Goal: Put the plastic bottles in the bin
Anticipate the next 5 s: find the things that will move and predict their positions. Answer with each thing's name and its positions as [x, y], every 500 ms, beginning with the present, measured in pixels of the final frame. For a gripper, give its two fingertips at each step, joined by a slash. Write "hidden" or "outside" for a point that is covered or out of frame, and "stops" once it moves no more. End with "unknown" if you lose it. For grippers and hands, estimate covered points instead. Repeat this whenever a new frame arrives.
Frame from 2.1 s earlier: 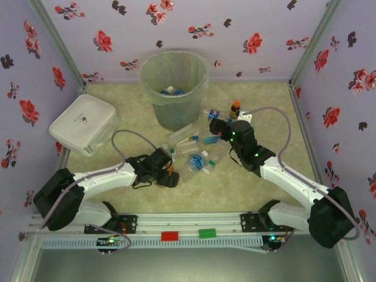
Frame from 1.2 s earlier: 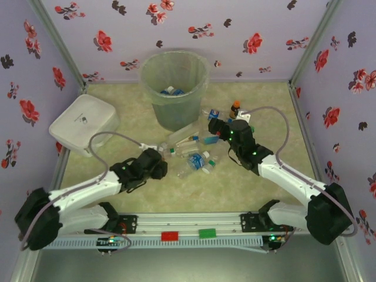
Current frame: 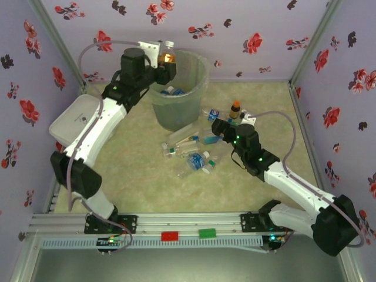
amber drink bottle with red label: [167, 61] [167, 72] [166, 83] [166, 92] stops
blue-label water bottle: hidden hidden hidden [243, 148] [243, 148] [243, 148] [244, 149] [245, 146] [235, 113] [209, 81] [180, 59]
robot's left gripper: [160, 60]/[173, 62] [166, 74]/[184, 77] [153, 70]/[175, 74] [132, 112]/[153, 110] [133, 140]/[150, 133] [136, 141]/[153, 133] [138, 142]/[154, 134] [139, 141]/[155, 133] [139, 140]/[156, 132] [139, 142]/[155, 134] [137, 147]/[153, 140]
robot's right gripper: [218, 119]/[237, 125] [222, 120]/[240, 126] [226, 122]/[247, 128] [237, 122]/[258, 123] [237, 135]/[258, 137] [236, 144]/[253, 148] [237, 151]/[251, 155] [240, 148]/[250, 151] [236, 118]/[246, 121] [196, 76]/[205, 77] [174, 62]/[184, 62]

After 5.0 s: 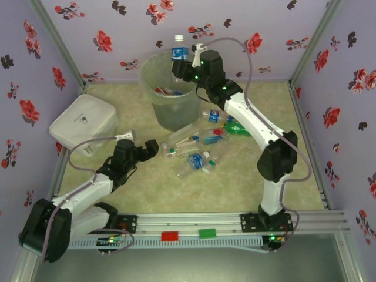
blue-label water bottle: [180, 58] [178, 78] stops
blue-label water bottle: [193, 164] [193, 164] [193, 164] [193, 164] [193, 164] [192, 164] [192, 164] [186, 143] [178, 113] [170, 82] [172, 67]
robot's left gripper: [137, 147]/[153, 140] [136, 146]/[153, 140] [147, 143]/[162, 140] [177, 150]/[192, 151] [183, 158]/[199, 163] [184, 162]/[199, 167] [186, 163]/[198, 168] [182, 161]/[193, 164] [170, 136]/[181, 138] [162, 81]/[174, 82] [167, 69]/[179, 71]
robot's right gripper: [175, 62]/[184, 62] [165, 60]/[185, 60] [187, 82]/[208, 80] [219, 115]/[241, 116] [229, 119]/[250, 124] [229, 120]/[250, 125] [228, 120]/[249, 125] [224, 121]/[243, 126] [221, 127]/[238, 134] [220, 126]/[237, 134] [222, 130]/[239, 138]

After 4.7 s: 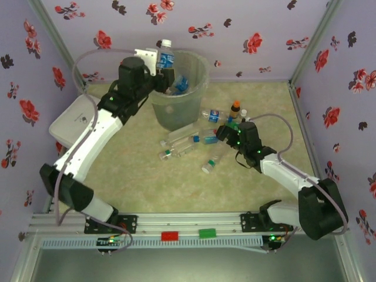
blue-label water bottle: [164, 63] [179, 70] [184, 81] [186, 85] stops
clear bottle with wide white cap: [216, 157] [216, 157] [216, 157] [216, 157] [216, 157] [218, 158] [222, 160] [223, 141] [216, 101] [195, 82] [178, 70]
robot's left gripper: [158, 67]/[170, 68] [170, 72]/[183, 75] [166, 76]/[187, 82] [141, 104]/[163, 106] [148, 138]/[165, 134] [153, 138]/[169, 132] [154, 136]/[170, 130] [141, 131]/[157, 124] [135, 138]/[150, 131] [134, 139]/[149, 131] [136, 141]/[151, 135]
robot's right gripper: [221, 129]/[238, 137] [224, 130]/[241, 138] [221, 136]/[238, 143] [216, 145]/[234, 152] [211, 144]/[229, 152] [211, 144]/[226, 151] [217, 147]/[227, 152] [221, 128]/[232, 132] [209, 80]/[221, 81] [182, 53]/[194, 54] [169, 52]/[188, 56]

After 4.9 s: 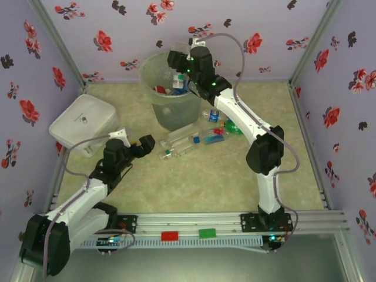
clear bottle with wide white cap: [179, 66] [173, 82] [170, 90] stops
clear bottle with green neck label: [179, 150] [179, 150] [179, 150] [179, 150] [180, 150] [183, 152] [183, 153] [183, 152] [178, 143] [168, 109] [163, 66]
robot's left gripper: [135, 141]/[150, 134] [136, 142]/[151, 136] [147, 142]/[163, 139] [171, 138]/[190, 140] [173, 144]/[191, 149] [178, 151]/[195, 157] [182, 148]/[197, 154] [183, 151]/[193, 155] [176, 139]/[186, 144] [160, 96]/[172, 100] [157, 55]/[170, 58]
robot's right gripper: [172, 51]/[186, 53] [170, 53]/[191, 56] [192, 70]/[215, 70] [215, 112]/[237, 113] [219, 121]/[241, 123] [218, 124]/[240, 126] [218, 127]/[240, 129] [219, 127]/[240, 129] [218, 127]/[238, 130] [212, 128]/[232, 131] [215, 131]/[235, 135]

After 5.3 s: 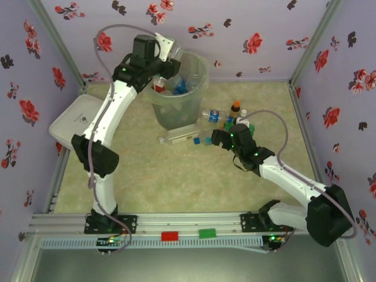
clear bottle with green neck label: [168, 66] [169, 87] stops
green soda bottle: [238, 128] [238, 128] [238, 128] [238, 128] [237, 129] [237, 133] [236, 136] [235, 137] [235, 135] [236, 126] [224, 92]
Fiji bottle with blue cap: [210, 137] [210, 137] [210, 137] [210, 137] [210, 137] [210, 139] [210, 140] [211, 142] [209, 146] [203, 151] [203, 151]
robot's left gripper: [165, 56]/[176, 61] [162, 54]/[182, 63] [146, 73]/[169, 78] [143, 107]/[162, 105] [143, 120]/[160, 116] [143, 120]/[160, 116] [143, 120]/[160, 115] [143, 120]/[160, 116] [143, 121]/[160, 116] [143, 122]/[159, 117] [143, 133]/[158, 126]
robot's right gripper: [217, 132]/[237, 136] [227, 131]/[248, 135] [231, 124]/[253, 125] [227, 114]/[246, 114] [224, 121]/[242, 120] [226, 130]/[243, 129] [227, 131]/[241, 131] [224, 132]/[238, 132] [225, 136]/[239, 136] [231, 123]/[242, 124] [216, 81]/[226, 82]

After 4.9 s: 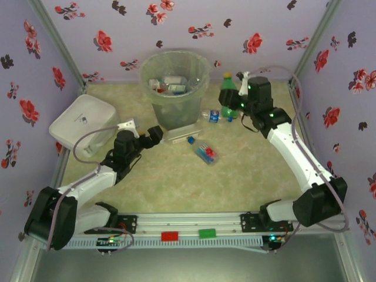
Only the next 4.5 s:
green soda bottle: [229, 97] [193, 58] [182, 77] [182, 82] stops
robot's left gripper: [143, 131]/[158, 125] [139, 137]/[154, 131] [136, 142]/[153, 137] [141, 139]/[159, 137] [161, 134]/[179, 137] [167, 125]/[184, 132] [166, 126]/[183, 134] [170, 139]/[186, 147] [173, 138]/[184, 144] [171, 139]/[181, 145]
robot's right gripper: [222, 91]/[232, 92] [185, 51]/[196, 51] [171, 60]/[187, 60] [177, 61]/[198, 58] [208, 115]/[229, 114] [211, 124]/[231, 127] [214, 124]/[234, 128] stops

